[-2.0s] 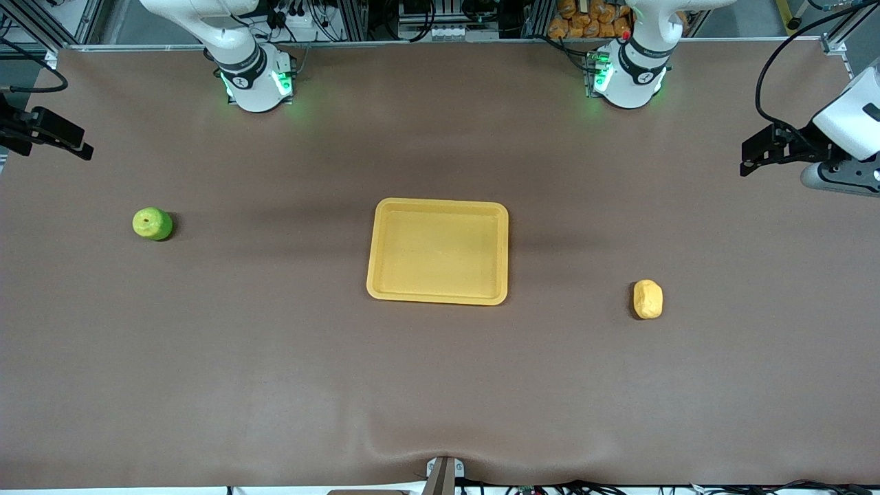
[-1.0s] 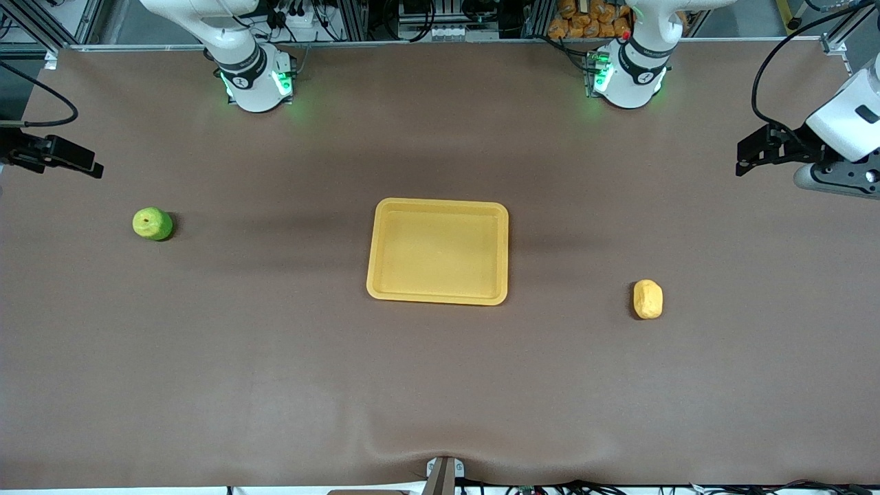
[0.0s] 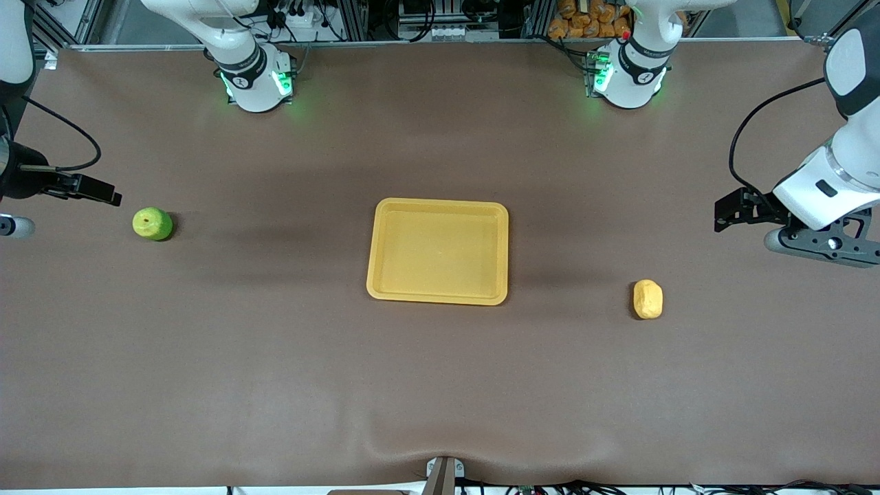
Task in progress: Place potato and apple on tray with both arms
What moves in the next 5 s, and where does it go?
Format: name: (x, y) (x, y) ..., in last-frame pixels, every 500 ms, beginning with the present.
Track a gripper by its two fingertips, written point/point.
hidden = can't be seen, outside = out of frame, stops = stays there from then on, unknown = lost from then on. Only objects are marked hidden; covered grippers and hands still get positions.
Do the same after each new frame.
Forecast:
robot's left gripper: (721, 233)/(778, 244) (728, 253)/(788, 263) (722, 290)/(778, 300) (721, 311)/(769, 316) (703, 311)/(748, 316) (682, 308)/(724, 314) (660, 302)/(700, 309) (655, 299)/(693, 306) (642, 291)/(679, 299) (641, 291)/(678, 296) (637, 304)/(673, 306)
robot's right gripper: (70, 194)/(118, 200) (75, 198)/(120, 205) (86, 195)/(126, 205) (90, 194)/(127, 206) (103, 192)/(137, 205) (114, 199)/(146, 213) (115, 212)/(147, 225) (130, 218)/(160, 230) (134, 219)/(166, 230) (141, 219)/(168, 225) (124, 214)/(155, 218)

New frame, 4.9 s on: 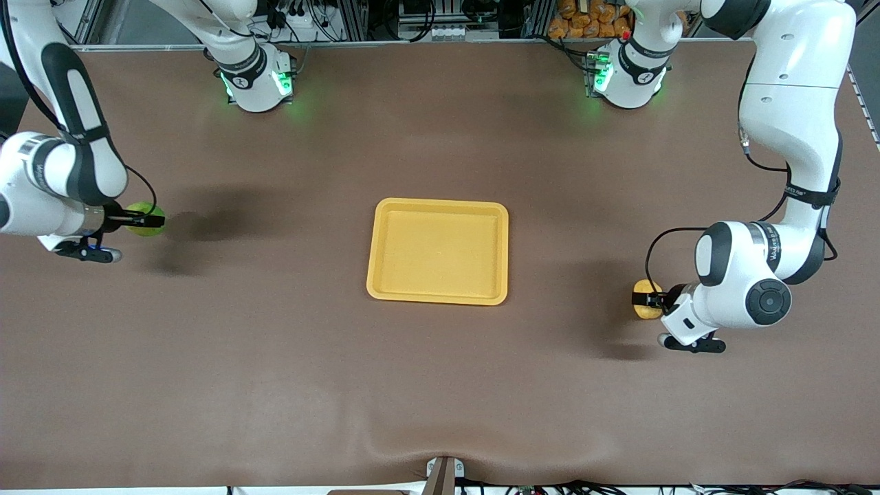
green apple: (144, 219) (131, 202) (145, 208) (165, 210) (189, 211) (218, 216) (267, 222) (307, 227) (332, 230) (350, 229) (367, 229)
yellow potato: (648, 298) (648, 298) (646, 300) (641, 287) (597, 269) hidden (513, 252) (488, 252) (481, 259) stops
robot's left gripper: (637, 302)/(674, 304) (631, 306)/(666, 306) (634, 306)/(656, 306) (634, 298)/(659, 300) (578, 276)/(604, 277) (528, 260)/(554, 260) (500, 254)/(524, 255) (475, 252)/(498, 254) (475, 256)/(496, 258) (461, 261)/(495, 264) (469, 277)/(507, 277)
robot's right gripper: (131, 216)/(160, 220) (116, 199)/(147, 203) (132, 204)/(162, 208) (150, 206)/(180, 211) (177, 207)/(207, 214) (205, 209)/(234, 220) (254, 215)/(282, 232) (296, 220)/(321, 240) (323, 220)/(345, 241) (340, 216)/(361, 238) (359, 219)/(378, 243)

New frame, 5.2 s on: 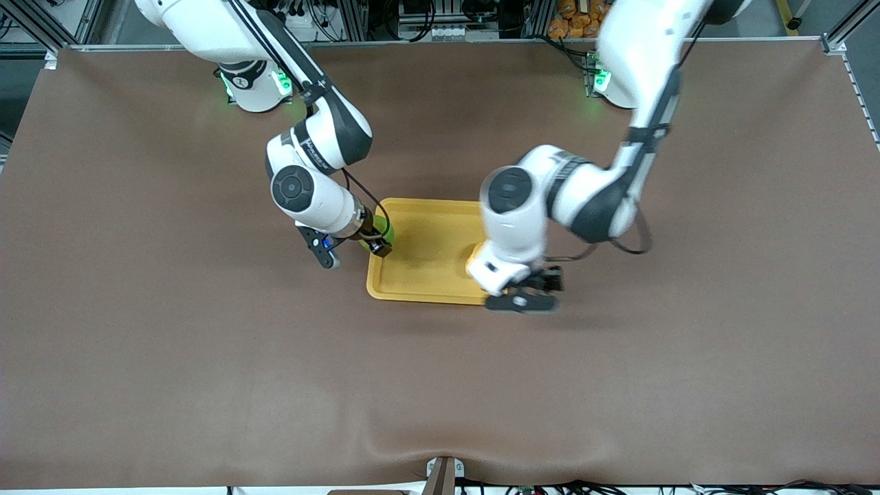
green apple: (378, 232) (391, 238) (397, 243) stops
robot's left gripper: (504, 297)/(548, 296) (614, 302)/(665, 302) (693, 241)/(749, 240) (723, 186)/(783, 188) (745, 172)/(804, 177) (738, 170)/(798, 175) (737, 168)/(797, 173) (739, 173)/(799, 178) stops
robot's right gripper: (370, 223)/(387, 247) (386, 228)/(401, 252) (392, 230)/(407, 254) (393, 228)/(410, 256) (393, 224)/(412, 253) (370, 217)/(392, 248) (332, 215)/(354, 250) (287, 201)/(310, 239) (230, 197)/(256, 233) (165, 187)/(196, 215) (81, 155)/(125, 175)

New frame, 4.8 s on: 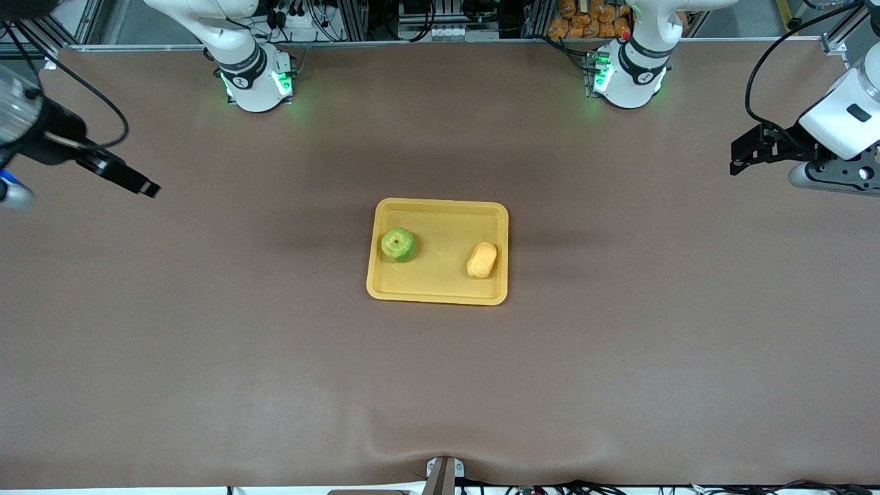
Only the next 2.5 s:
robot's right gripper: (123, 170)/(159, 193) (39, 146)/(87, 159) (47, 149)/(99, 155) (18, 146)/(80, 152) (25, 149)/(85, 151) (27, 149)/(86, 151)

